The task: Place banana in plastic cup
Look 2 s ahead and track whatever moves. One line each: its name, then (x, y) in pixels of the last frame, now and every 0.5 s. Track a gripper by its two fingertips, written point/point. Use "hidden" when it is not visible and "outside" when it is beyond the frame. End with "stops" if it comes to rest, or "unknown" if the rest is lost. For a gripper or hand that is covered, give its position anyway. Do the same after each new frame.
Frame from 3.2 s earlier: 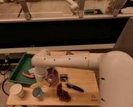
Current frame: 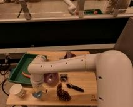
yellow banana: (37, 90) (37, 90) (36, 91) (35, 94) (35, 95)
robot's right gripper: (37, 94)/(34, 88) (36, 93)/(34, 90) (37, 95)/(32, 89) (36, 99)/(27, 87) (38, 98)/(30, 85)

